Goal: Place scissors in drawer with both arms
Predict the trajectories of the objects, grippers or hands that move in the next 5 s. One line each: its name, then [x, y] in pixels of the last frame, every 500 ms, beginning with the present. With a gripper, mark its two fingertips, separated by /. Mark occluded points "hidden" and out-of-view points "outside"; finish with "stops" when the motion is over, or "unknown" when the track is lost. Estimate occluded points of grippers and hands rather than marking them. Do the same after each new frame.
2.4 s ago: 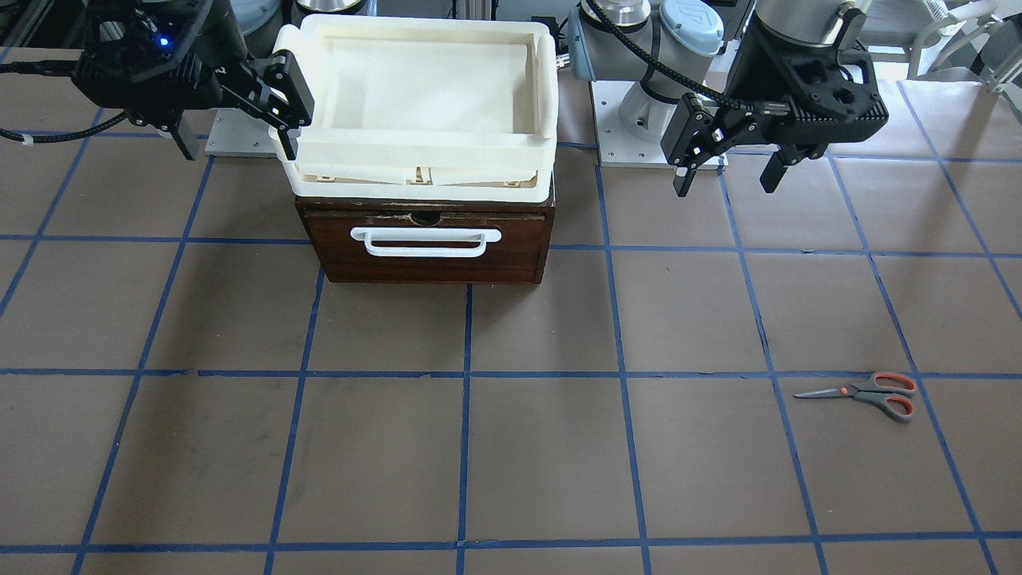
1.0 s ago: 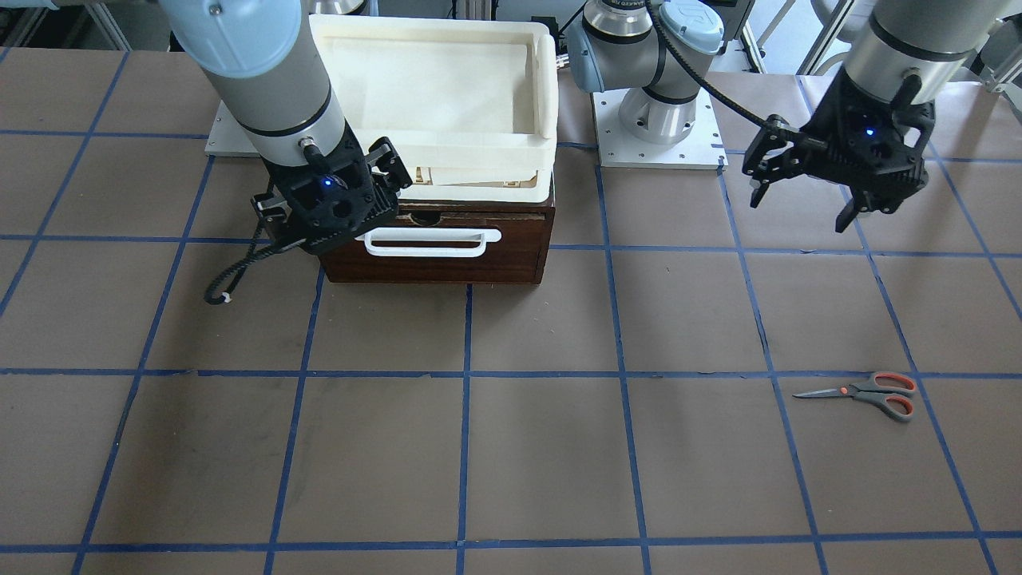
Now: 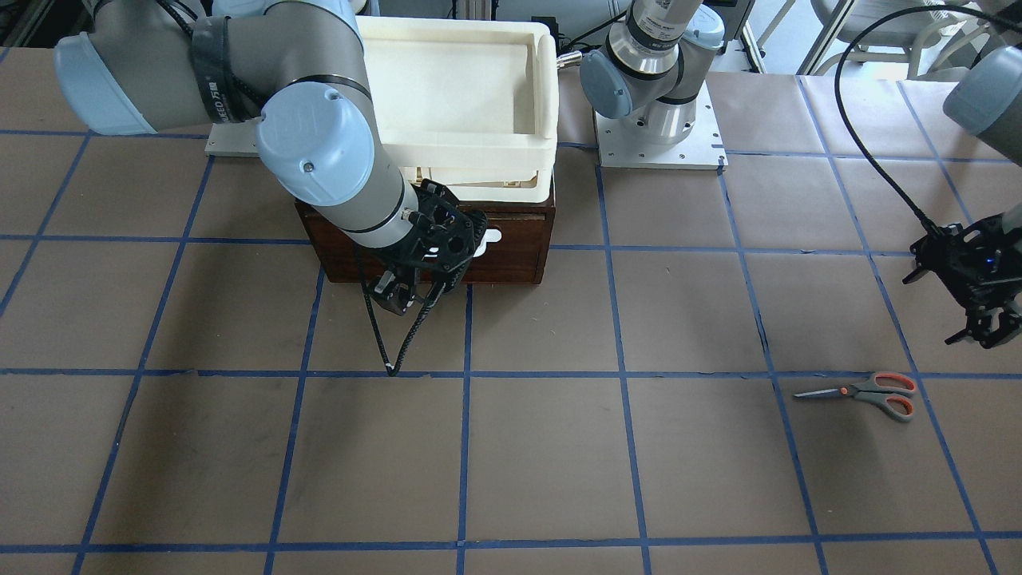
scissors with orange-grey handles: [867, 395] [867, 395] [867, 395] [867, 395] [867, 395] [867, 394] [867, 390] [867, 386] [875, 386] [881, 381] [879, 364]
wooden drawer with white handle: [426, 220] [426, 220] [426, 220] [426, 220] [426, 220] [426, 220] [426, 220] [426, 220] [425, 231] [425, 243] [425, 251]
robot's left gripper: [947, 337]/[907, 283] [928, 379]/[902, 327] [913, 398]/[899, 350] [895, 404]/[883, 358] [880, 407]/[865, 360] [873, 408]/[859, 363] [868, 405]/[857, 369] [866, 402]/[857, 373] [870, 398]/[864, 380] [882, 396]/[876, 378] [888, 389]/[882, 370]
robot's right gripper: [449, 236]/[417, 295] [437, 243]/[427, 306] [418, 245]/[423, 306] [417, 246]/[424, 307] [418, 246]/[422, 307] [424, 238]/[423, 300] [425, 233]/[424, 294] [428, 242]/[424, 302] [432, 275]/[426, 335] [428, 307]/[425, 367] [426, 321]/[427, 381]

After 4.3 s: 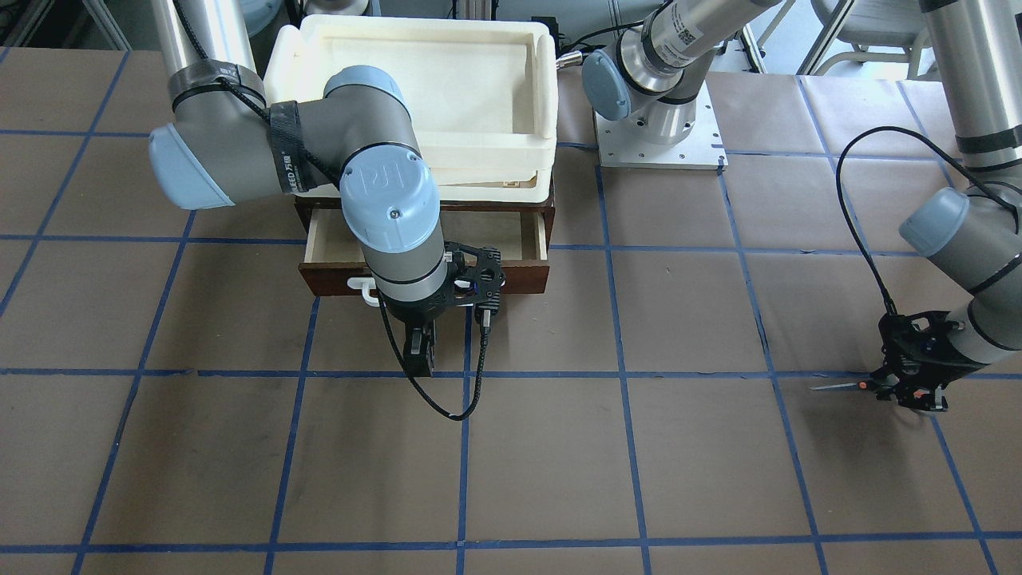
scissors with orange-grey handles: [881, 387] [880, 370] [876, 351] [828, 275] [758, 226] [717, 208] [711, 206] [711, 206] [706, 208] [686, 215] [665, 223]
wooden drawer with white handle: [425, 240] [425, 248] [425, 256] [425, 256] [425, 256] [425, 257] [425, 258] [426, 271] [428, 284] [429, 289] [430, 294]
robot's left gripper: [878, 397]/[872, 379] [888, 395]/[882, 376] [878, 364]/[873, 344] [827, 290]/[821, 267] [745, 226]/[736, 203] [712, 219]/[702, 196] [708, 217]/[699, 195] [708, 217]/[699, 194] [706, 217]/[698, 194] [706, 216]/[697, 194] [665, 232]/[657, 210]
robot's right gripper: [431, 300]/[426, 360] [427, 318]/[426, 378] [425, 326]/[426, 388] [417, 328]/[416, 391] [416, 322]/[416, 387] [414, 317]/[416, 381] [414, 326]/[419, 389] [408, 348]/[411, 413] [406, 373]/[407, 439] [390, 385]/[386, 455] [317, 352]/[282, 427]

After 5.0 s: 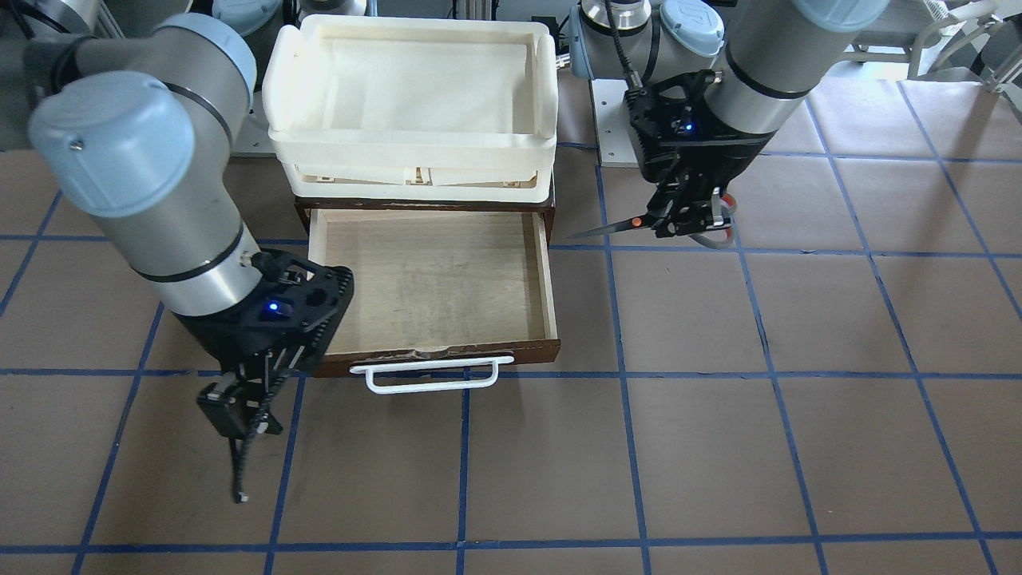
scissors with orange-grey handles: [664, 224] [571, 263] [501, 288] [481, 284] [460, 280] [458, 286] stops
robot's left gripper: [661, 233]/[653, 211] [563, 276]/[558, 254] [485, 303]/[480, 282] [449, 298]/[447, 278] [449, 288]/[446, 269] [450, 289]/[448, 270] [452, 298]/[446, 251] [486, 287]/[470, 229] [613, 226]/[567, 171] [692, 186]/[614, 155] [756, 190]/[675, 181]
robot's right gripper: [313, 350]/[277, 424] [253, 266]/[173, 321] [218, 235]/[122, 263] [230, 197]/[137, 199] [271, 177]/[181, 173] [274, 167]/[185, 162] stops

